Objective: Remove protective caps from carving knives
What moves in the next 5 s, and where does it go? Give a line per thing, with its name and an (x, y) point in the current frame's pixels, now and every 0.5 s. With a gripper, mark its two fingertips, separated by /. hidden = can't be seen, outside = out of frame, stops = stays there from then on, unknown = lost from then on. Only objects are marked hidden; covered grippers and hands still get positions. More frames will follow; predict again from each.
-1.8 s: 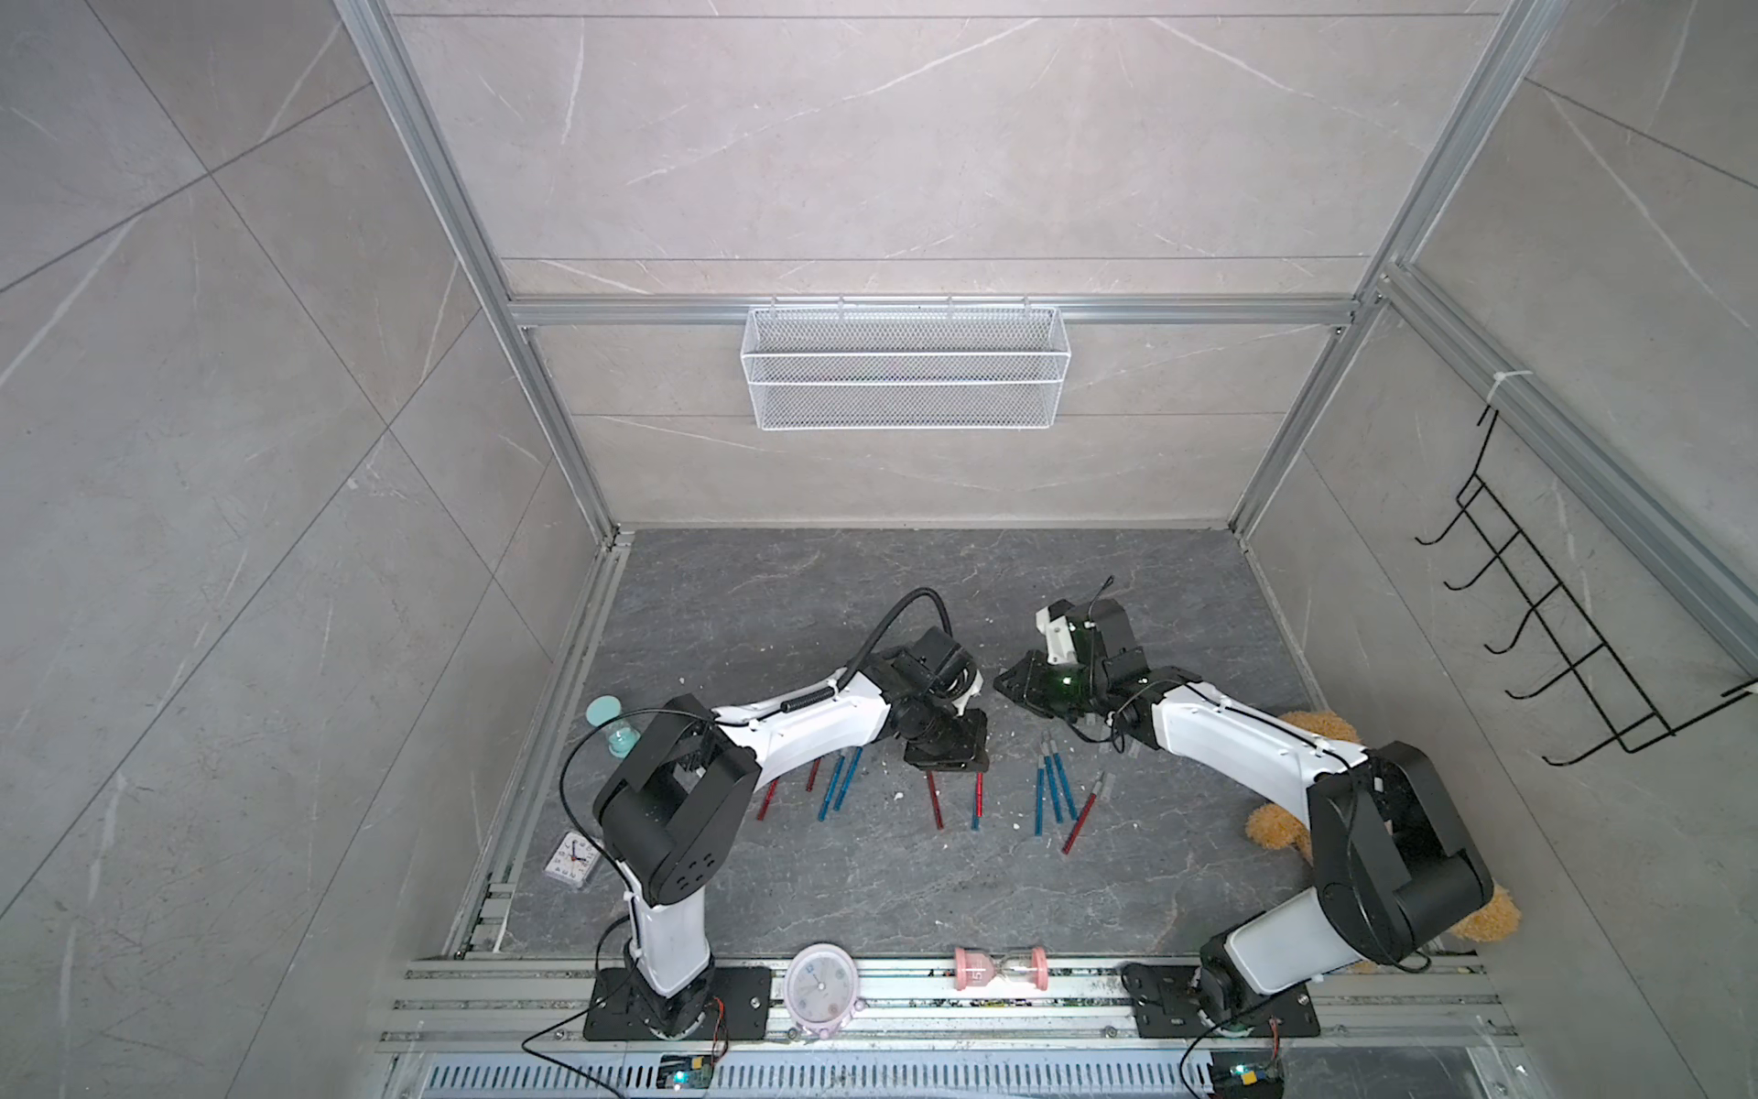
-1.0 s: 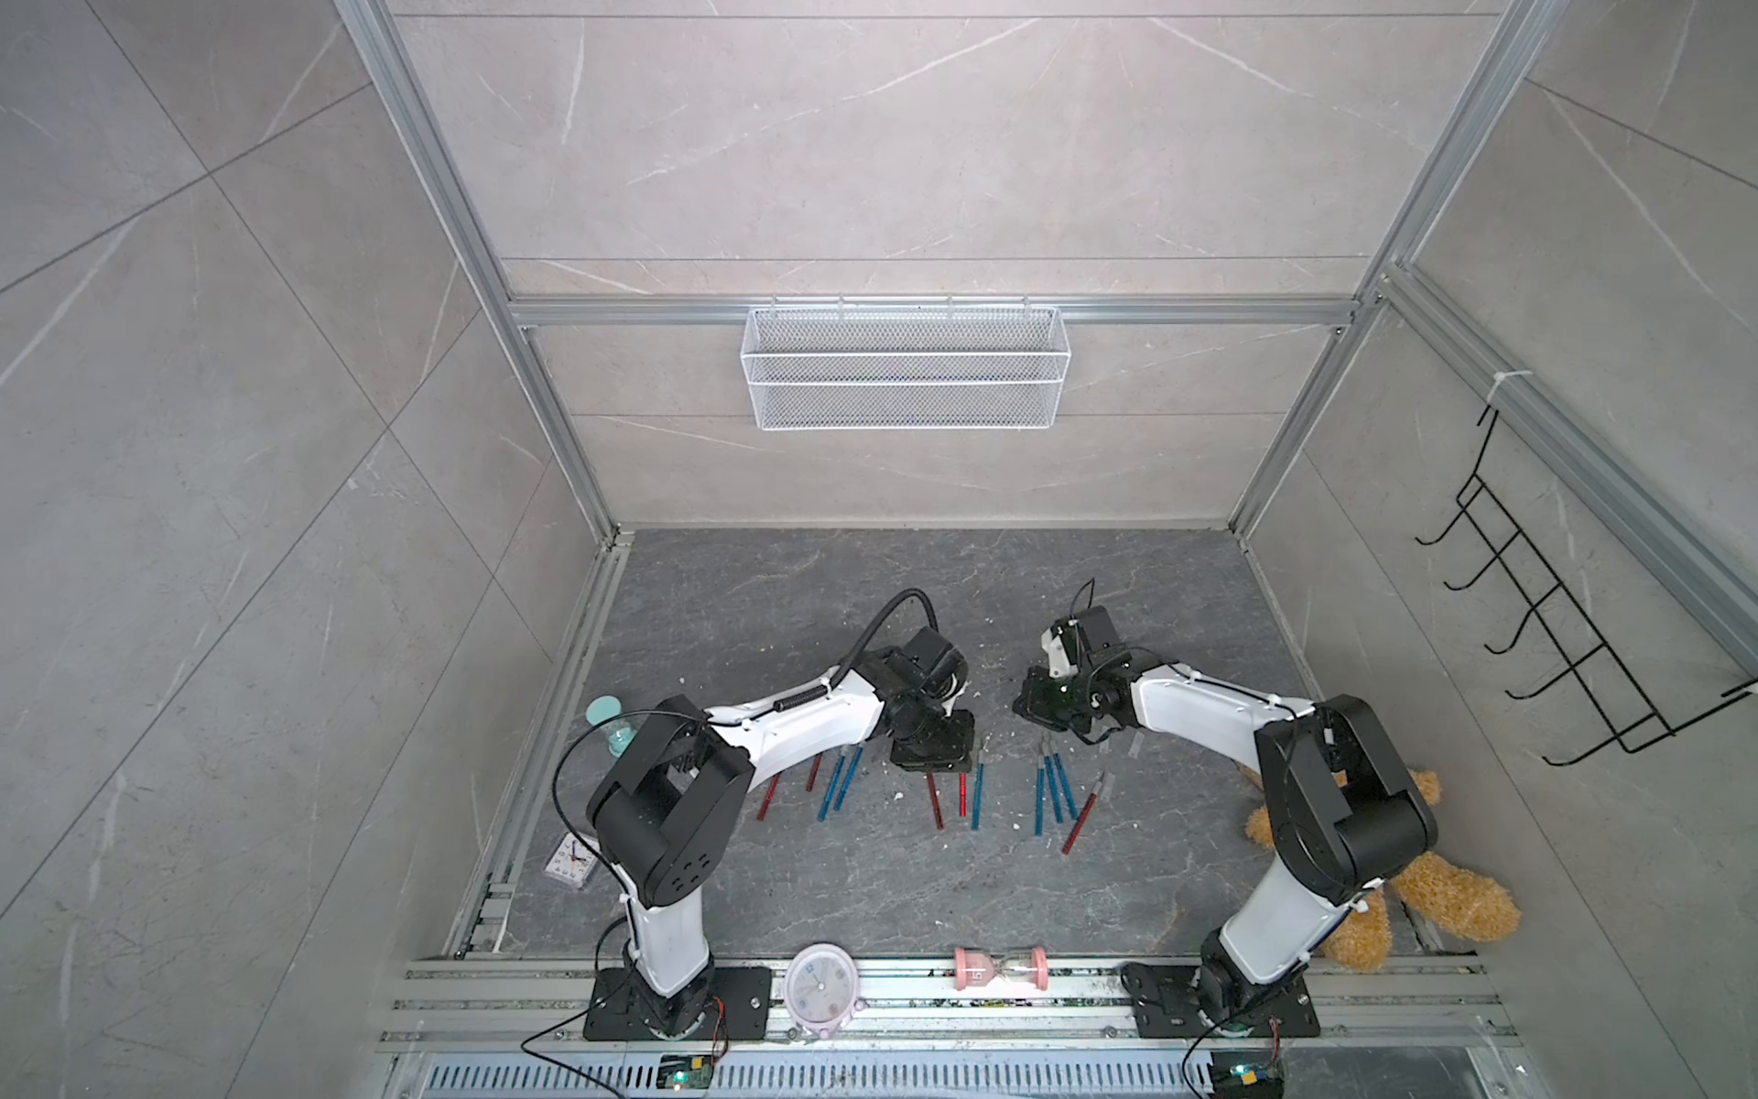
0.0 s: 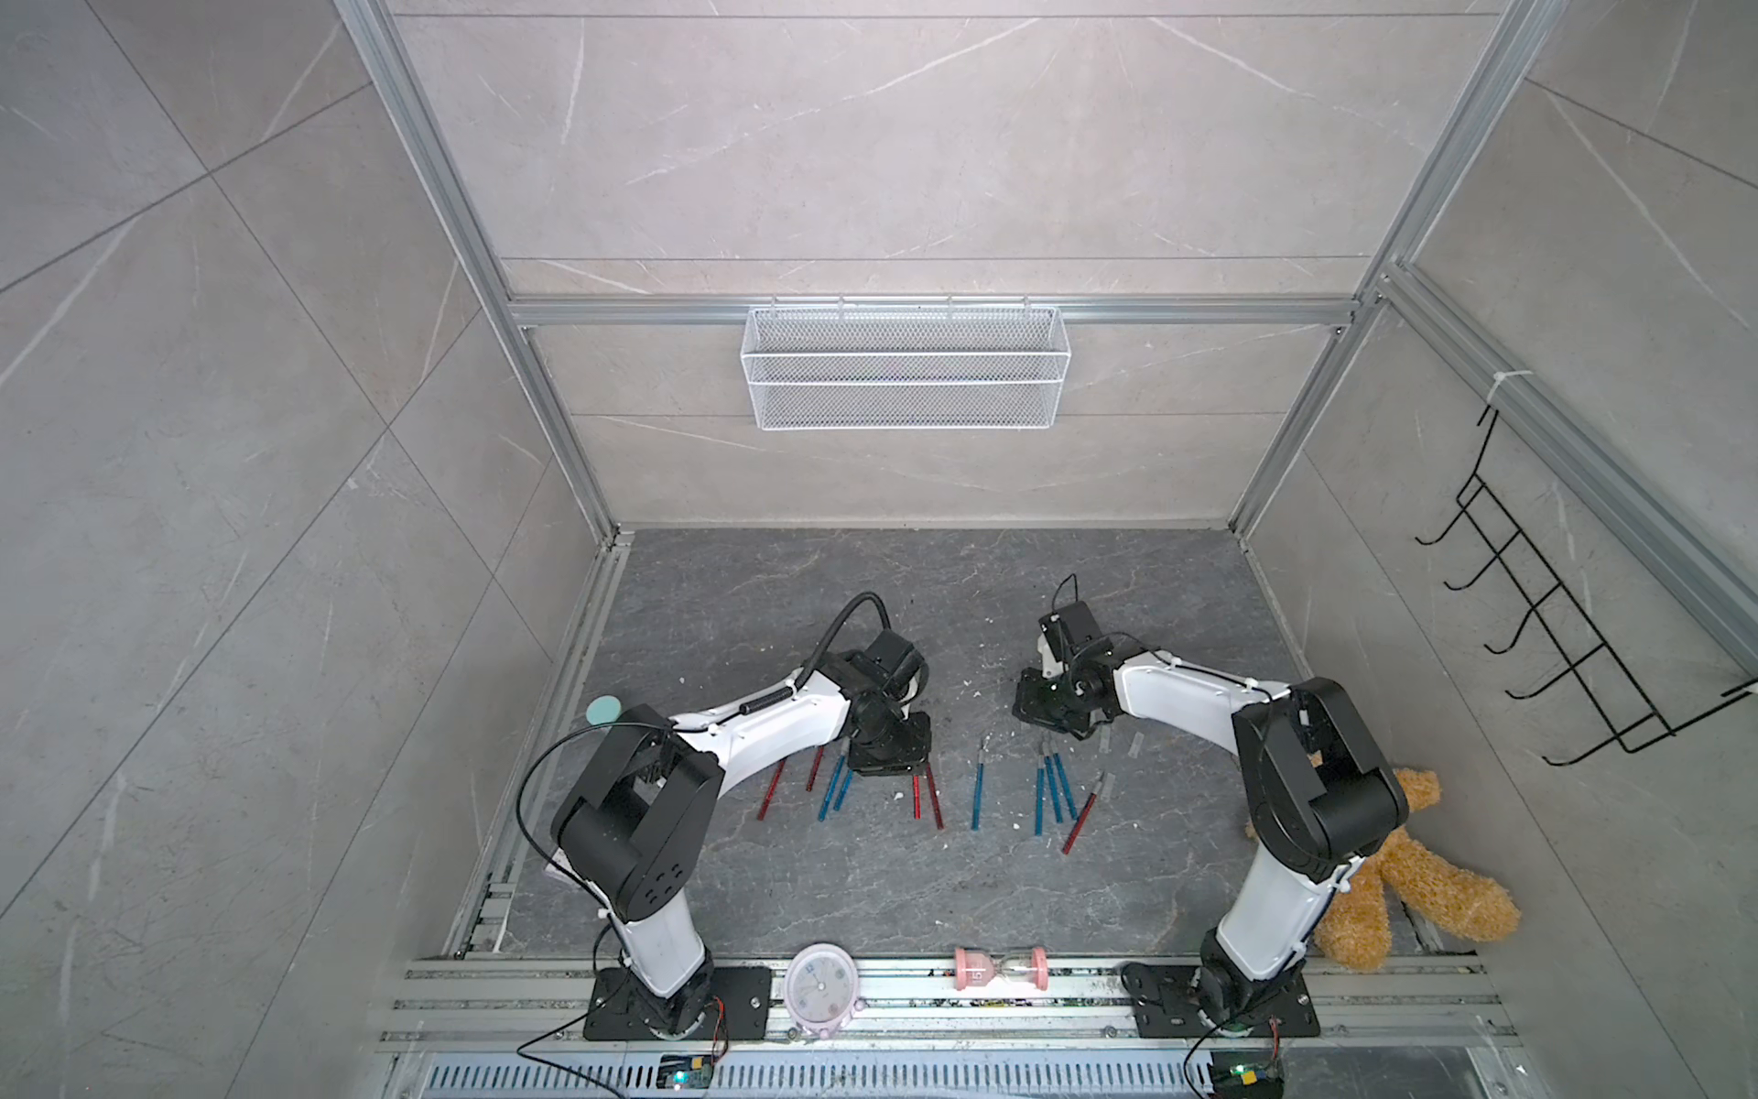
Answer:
right gripper: (1014, 706)/(1016, 717) (1025, 690)/(1027, 701) (1028, 709)/(1031, 720) (1030, 717)/(1033, 728) (1032, 719)/(1035, 730) (1031, 718)/(1034, 729) (1030, 717)/(1033, 728) (1020, 727)/(1023, 738) (1003, 745)/(1005, 756) (961, 775)/(964, 786) (920, 805)/(923, 816)

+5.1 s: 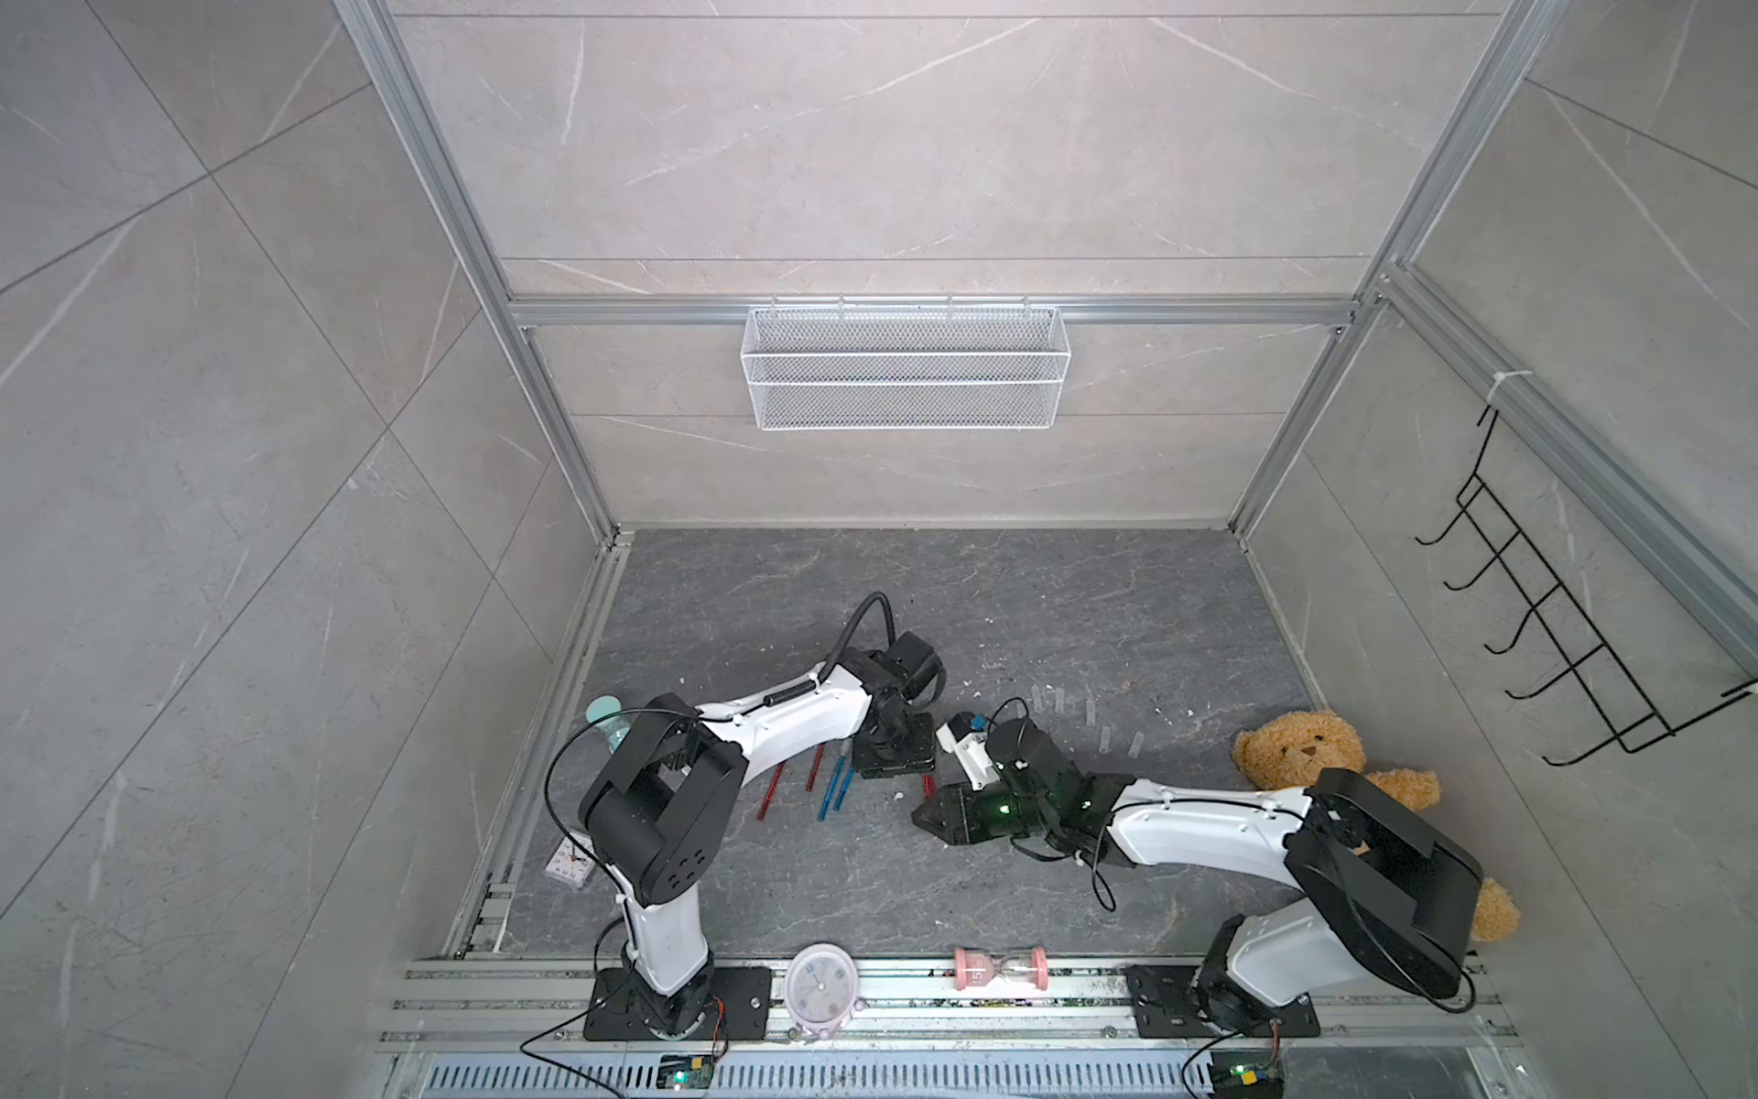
red carving knife: (926, 786) (926, 786) (915, 789) (900, 792) (885, 796) stops
left gripper: (928, 767)/(918, 769) (926, 767)/(915, 769) (920, 772)/(909, 775) (900, 762)/(886, 767) (880, 752)/(862, 760) (859, 765)/(837, 771) stops
right gripper: (912, 811)/(915, 822) (909, 808)/(912, 816) (904, 802)/(906, 813) (912, 789)/(916, 805) (921, 775)/(926, 796) (969, 748)/(979, 772) (1000, 737)/(1014, 762) (1016, 734)/(1030, 759) stops

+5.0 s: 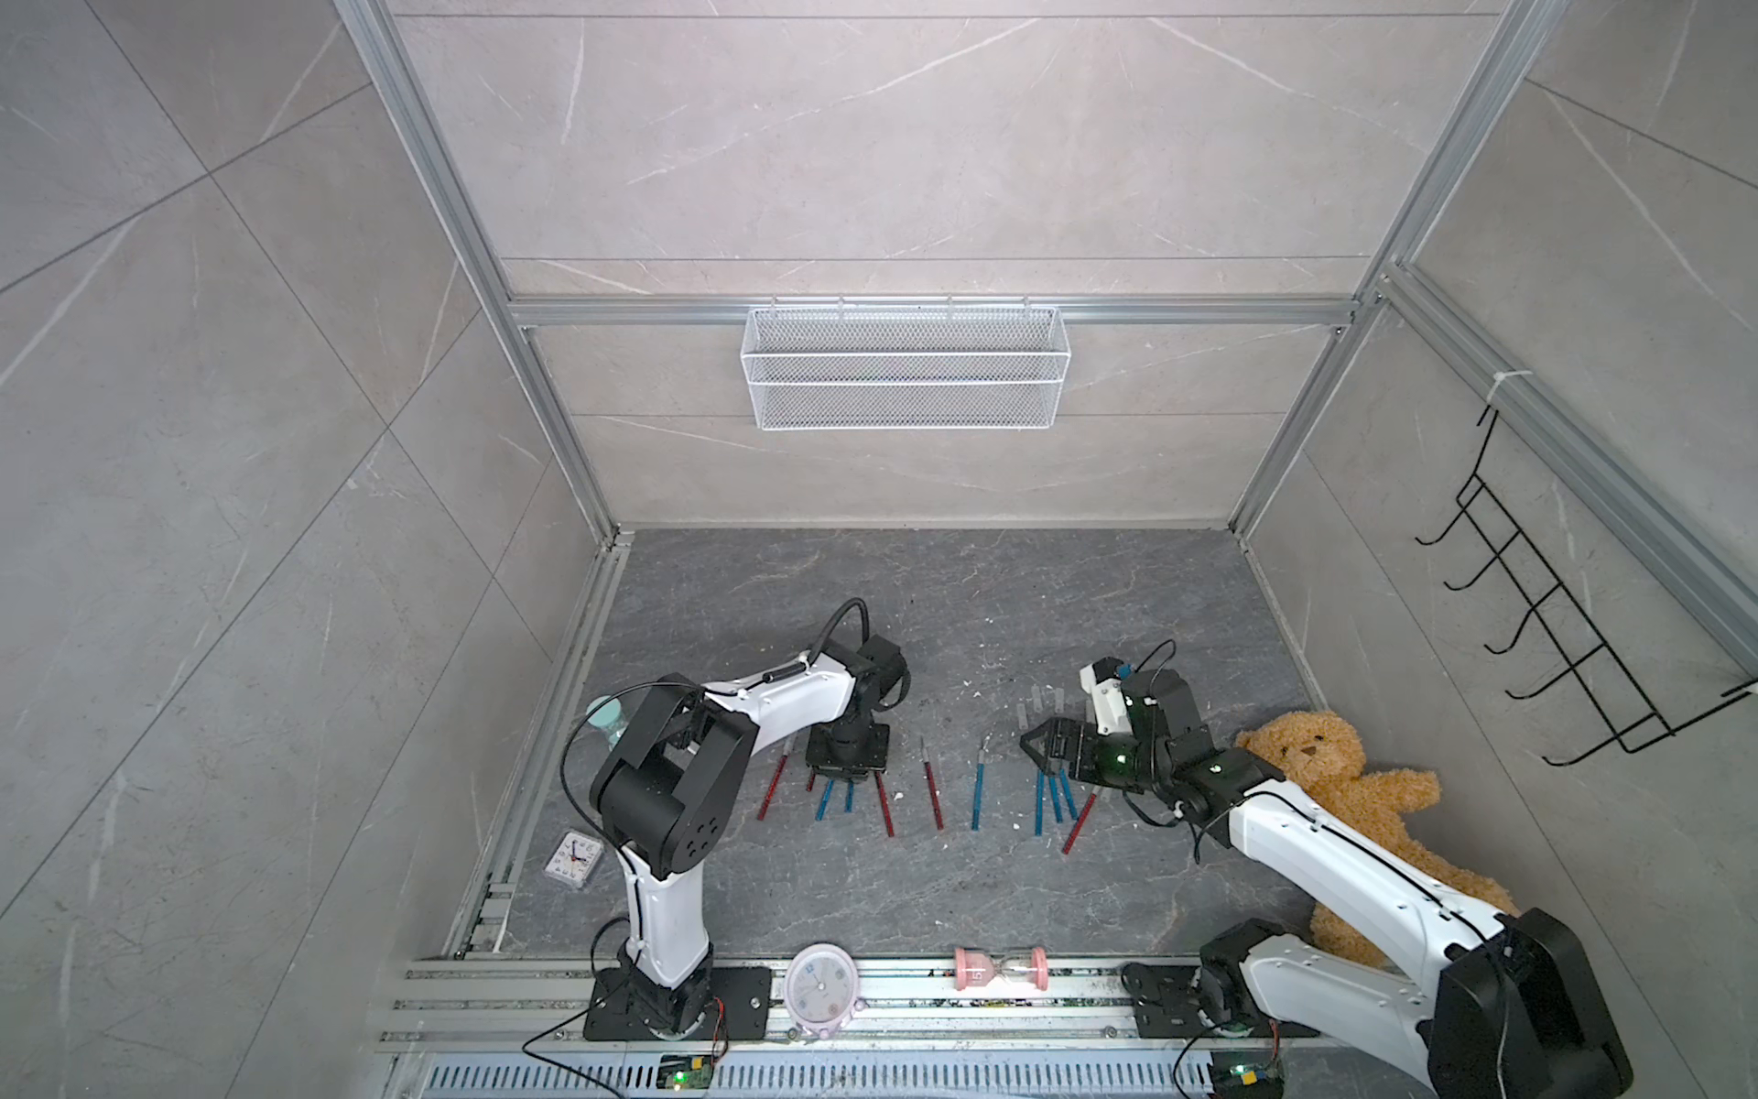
blue carving knife: (852, 775) (852, 775) (896, 753) (942, 752) (960, 760) (969, 763) (970, 764) (971, 766) (960, 768) (934, 765) (917, 764)
left gripper: (857, 769)/(846, 769) (857, 769)/(846, 769) (900, 751)/(891, 753) (944, 752)/(936, 755) (965, 758)/(954, 761) (974, 761)/(963, 763) (975, 761)/(964, 764) (976, 762)/(965, 765) (966, 763)/(955, 766) (940, 762)/(929, 764) (922, 763)/(911, 766)
right gripper: (1019, 734)/(1033, 758) (1016, 734)/(1030, 758) (1002, 712)/(1018, 737) (986, 690)/(1002, 713) (974, 694)/(988, 716) (968, 700)/(977, 715) (969, 699)/(973, 709) (975, 686)/(978, 695) (985, 674)/(988, 682) (994, 675)/(997, 684) (995, 691)/(998, 699)

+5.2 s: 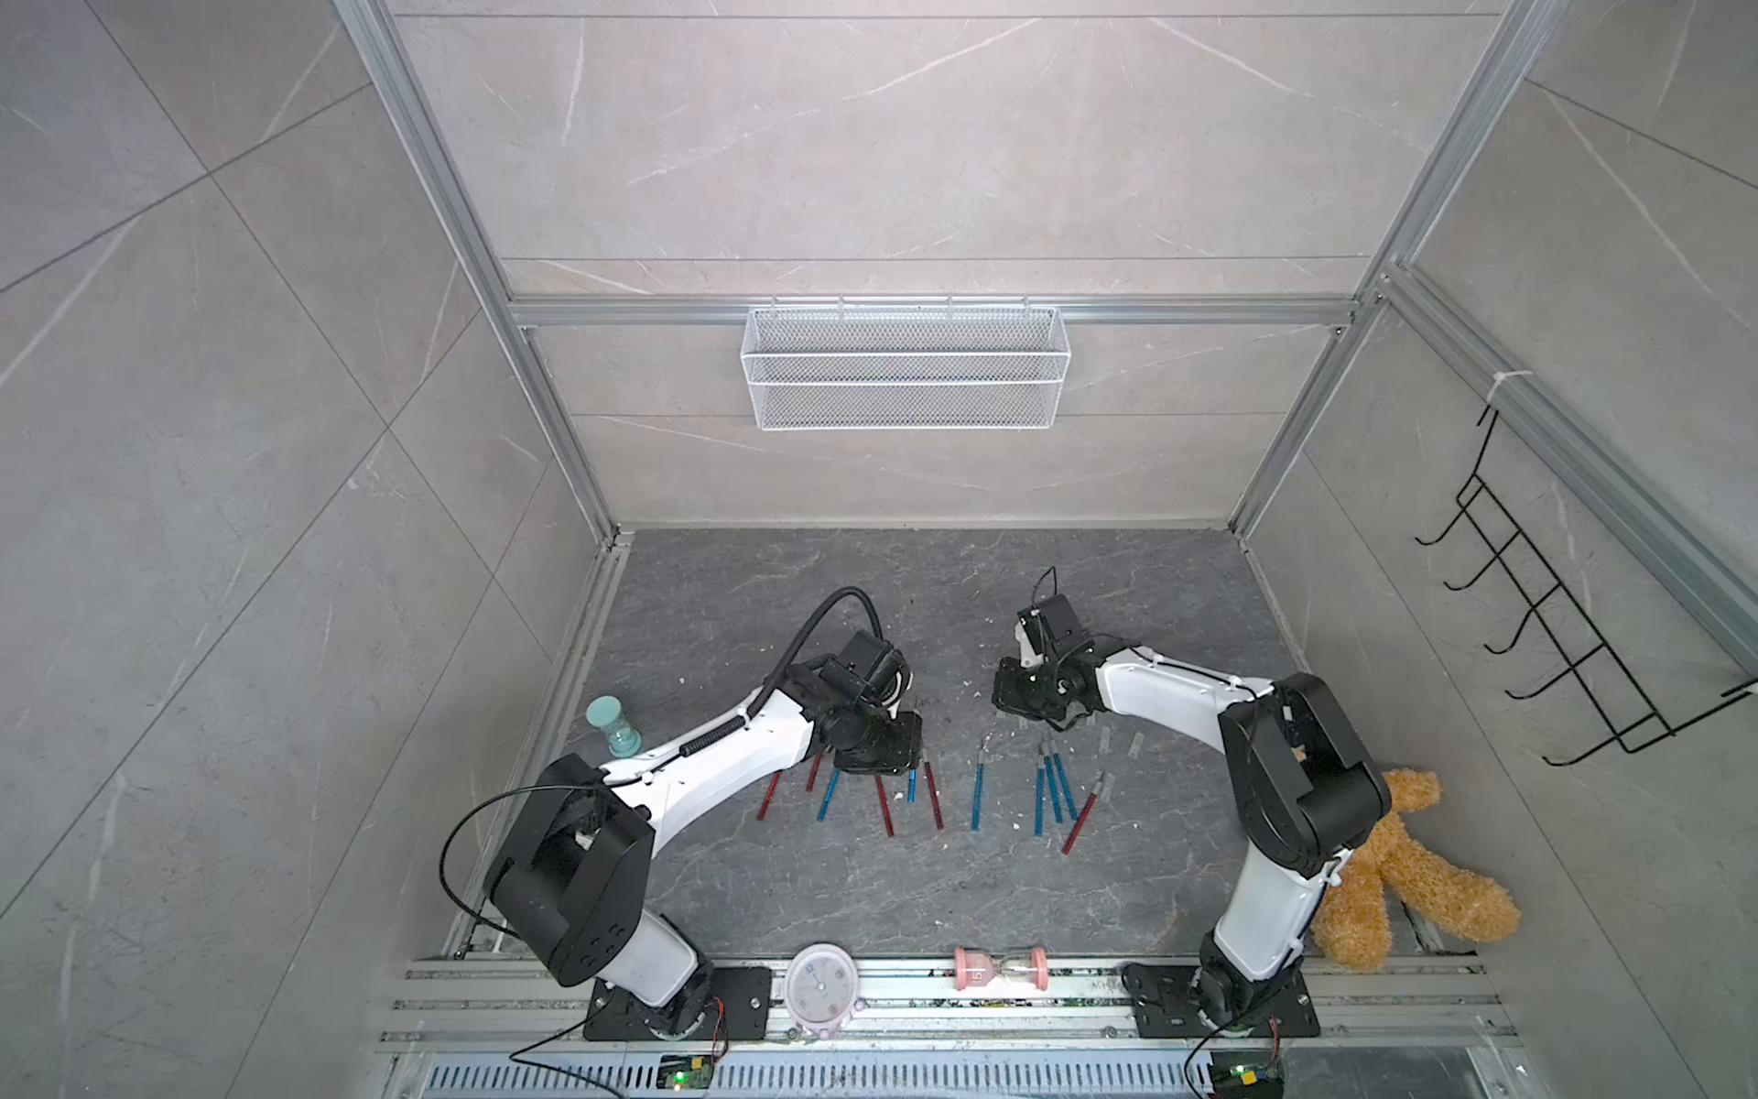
left gripper: (918, 764)/(906, 767) (915, 767)/(904, 769) (908, 770)/(897, 772) (918, 772)/(907, 775) (920, 772)/(910, 774) (923, 769)/(912, 772) (923, 769)/(912, 772) (923, 769)/(904, 772) (906, 761)/(882, 764) (857, 767)/(832, 772) (849, 767)/(824, 769)
right gripper: (994, 698)/(997, 706) (992, 706)/(997, 714) (1000, 695)/(1005, 706) (1016, 698)/(1022, 709) (1004, 740)/(1009, 751) (928, 789)/(934, 800) (904, 797)/(909, 808) (915, 800)/(920, 813) (928, 800)/(934, 819) (953, 761)/(964, 786) (1003, 734)/(1016, 758)

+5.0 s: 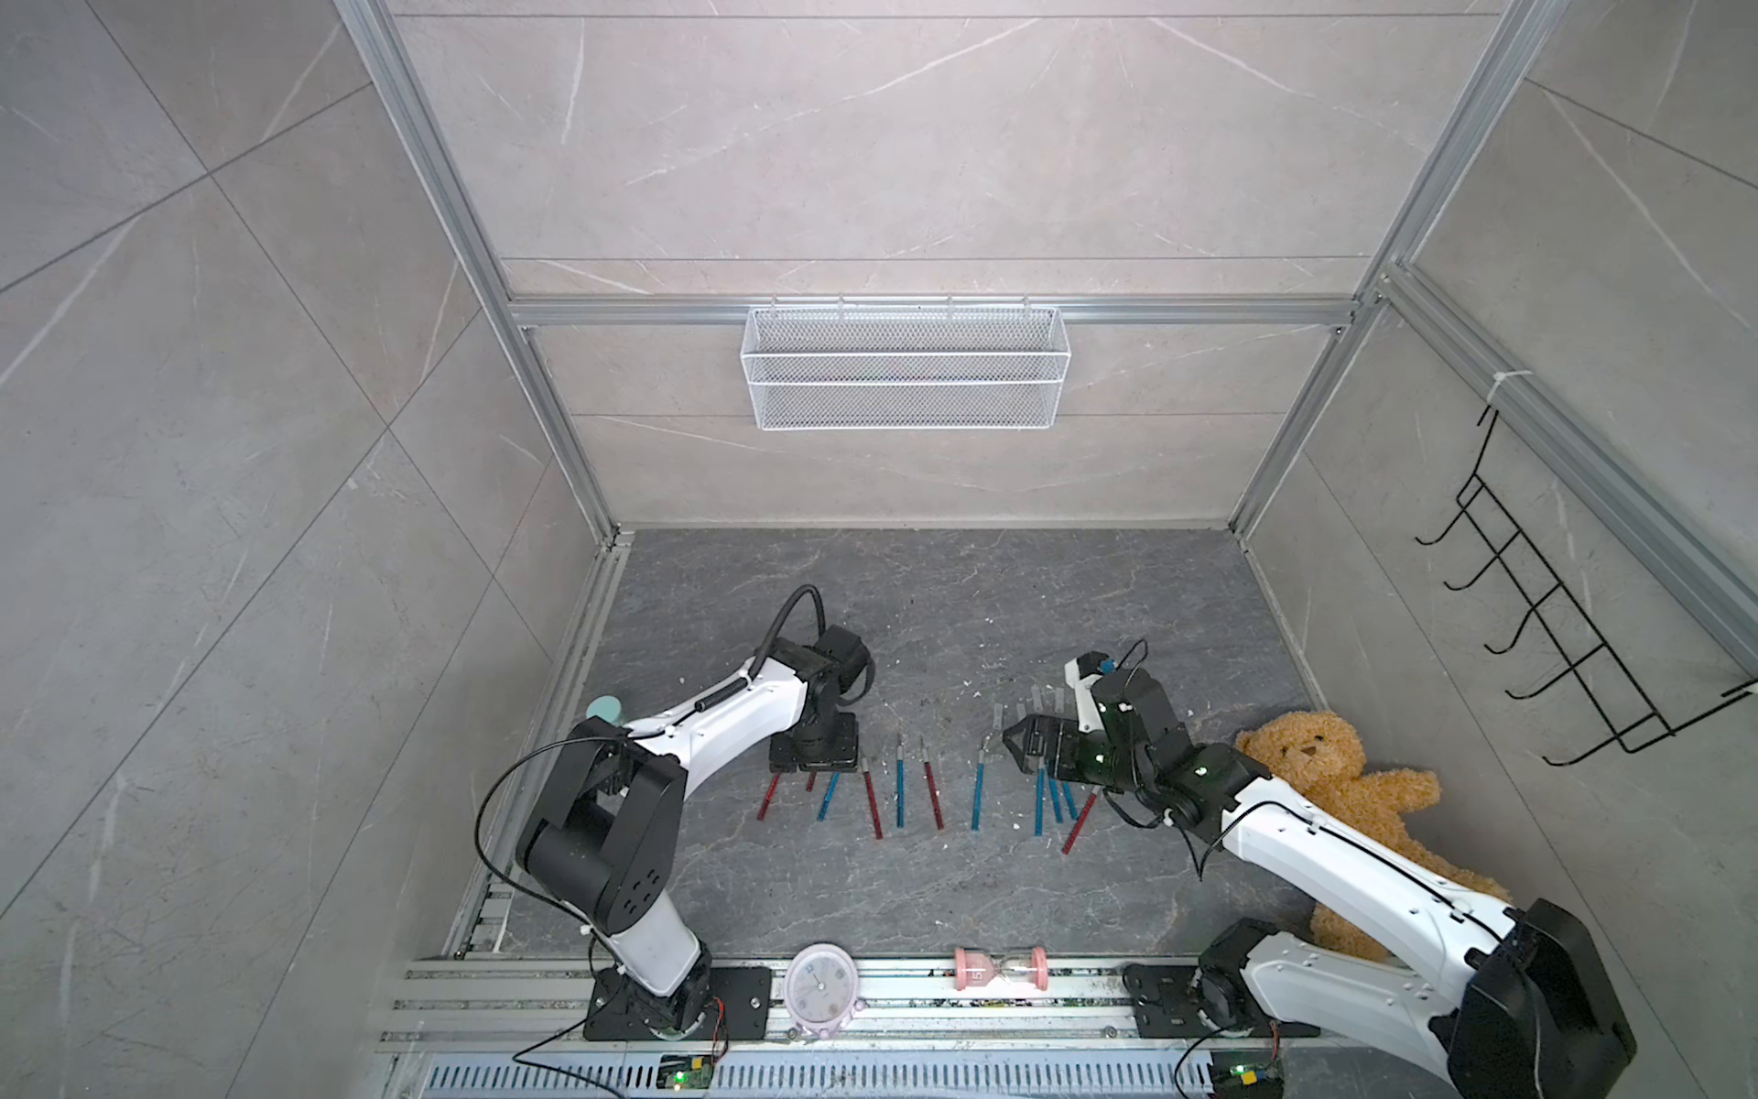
blue carving knife: (832, 783) (832, 783) (832, 783) (834, 783) (840, 783) (854, 765) (907, 755) (936, 756) (946, 758) (947, 758) (935, 785)
left gripper: (849, 767)/(824, 769) (851, 767)/(827, 768) (854, 767)/(829, 767) (851, 767)/(833, 767) (846, 769)/(835, 769) (859, 755)/(848, 755) (912, 751)/(901, 751) (941, 754)/(930, 754) (951, 756)/(940, 756) (953, 756)/(942, 756) (942, 775)/(931, 775)
right gripper: (1003, 734)/(1016, 758) (1009, 736)/(1023, 761) (1015, 739)/(1029, 763) (1017, 739)/(1030, 763) (1019, 736)/(1033, 761) (999, 723)/(1013, 747) (965, 709)/(981, 731) (957, 704)/(970, 721) (958, 702)/(966, 713) (961, 698)/(964, 707) (957, 680)/(962, 689)

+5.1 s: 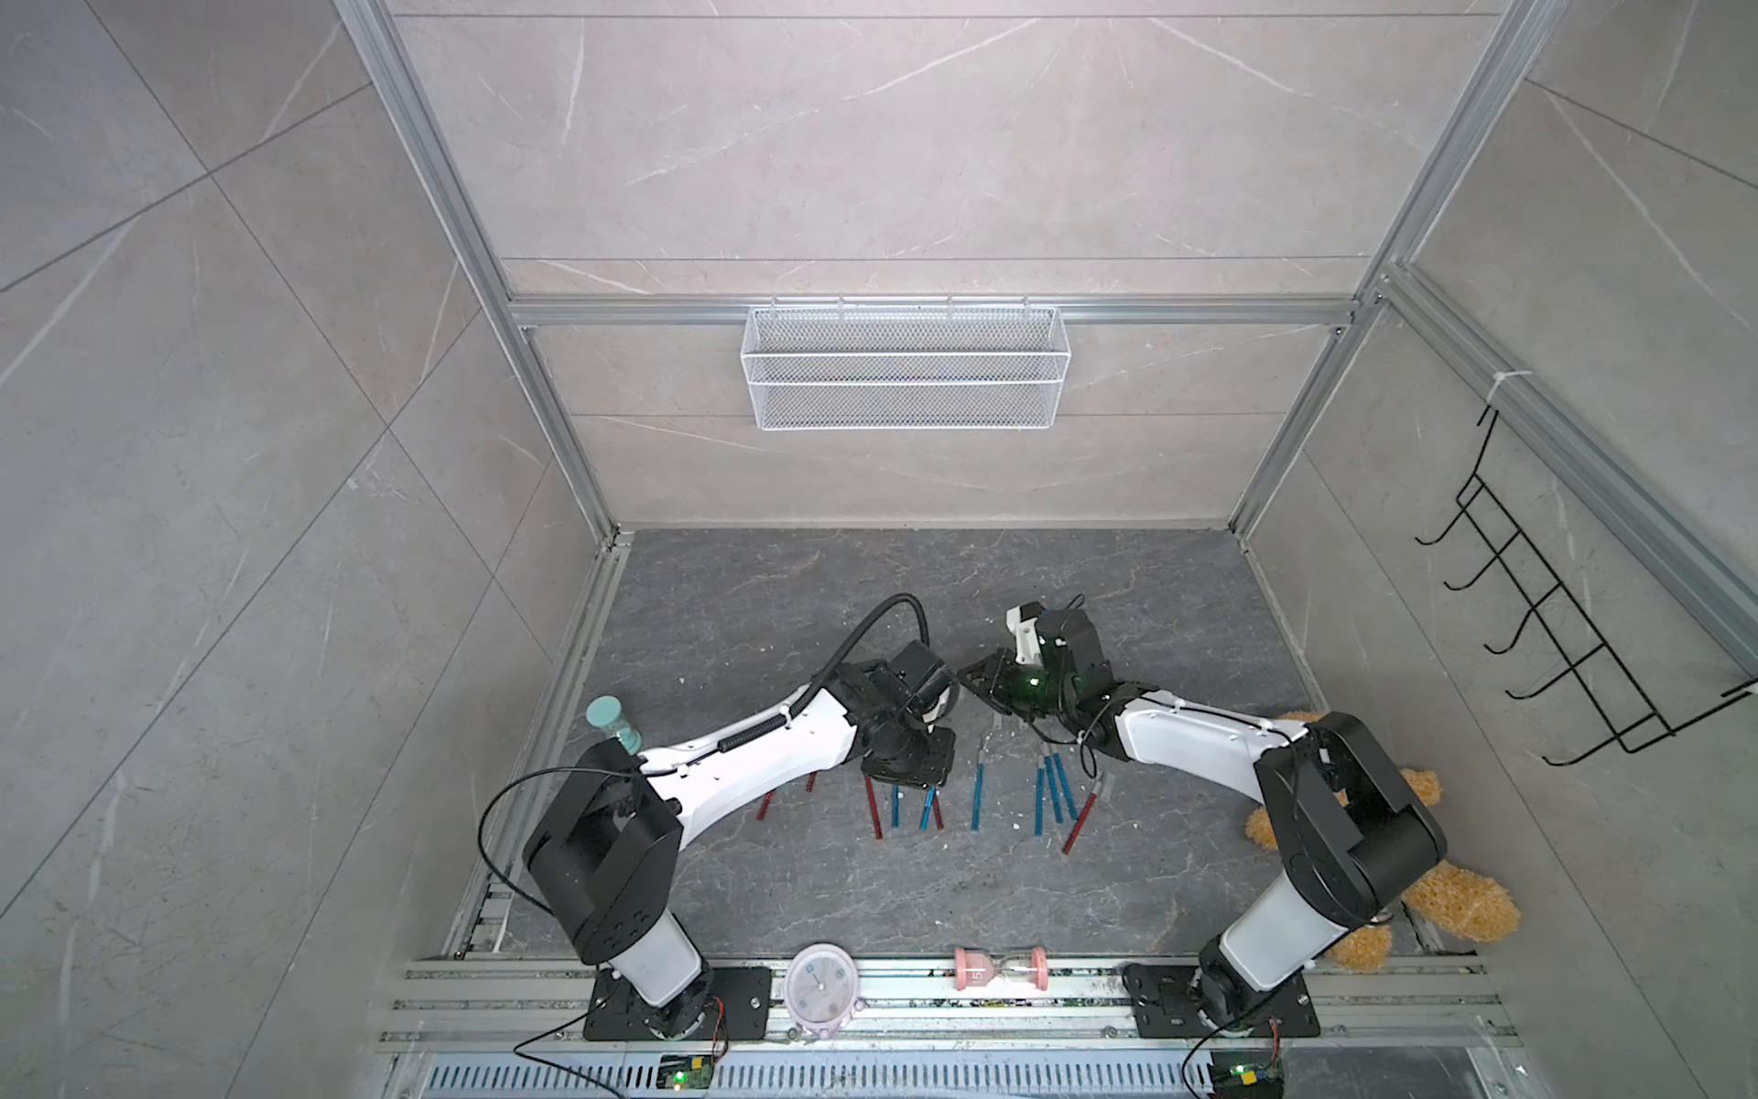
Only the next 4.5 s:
blue carving knife: (931, 791) (877, 790) (837, 797) stops
left gripper: (939, 780)/(928, 780) (883, 781)/(872, 782) (843, 786)/(832, 789) (840, 786)/(829, 789) (842, 783)/(823, 785) (840, 771)/(813, 771) (809, 763)/(784, 765) (797, 755)/(773, 757) (812, 746)/(788, 747) (826, 737)/(804, 738)
right gripper: (956, 676)/(961, 684) (967, 687)/(971, 695) (969, 698)/(975, 707) (969, 691)/(975, 702) (982, 671)/(993, 686) (1007, 708)/(1019, 728) stops

